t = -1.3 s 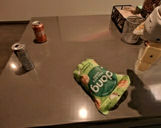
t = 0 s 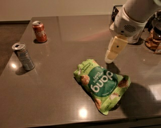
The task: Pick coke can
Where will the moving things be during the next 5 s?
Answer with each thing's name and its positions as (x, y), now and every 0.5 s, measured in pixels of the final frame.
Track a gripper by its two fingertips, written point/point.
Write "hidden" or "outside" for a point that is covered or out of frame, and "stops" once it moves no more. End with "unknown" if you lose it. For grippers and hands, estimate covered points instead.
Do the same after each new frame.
robot gripper with yellow fingers: (108, 62)/(110, 28) (90, 58)/(95, 27) (72, 54)/(80, 25) (61, 48)/(69, 22) (51, 42)/(60, 19) (42, 37)/(51, 17) (34, 36)/(44, 17) (30, 39)/(42, 20) (29, 41)/(43, 23) (32, 37)/(43, 25) (35, 34)/(42, 26)

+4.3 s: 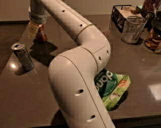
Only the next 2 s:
robot gripper with yellow fingers: (31, 38)/(43, 24) (34, 35)/(42, 26) (36, 33)/(43, 26) (37, 32)/(44, 25) (36, 32)/(43, 24)

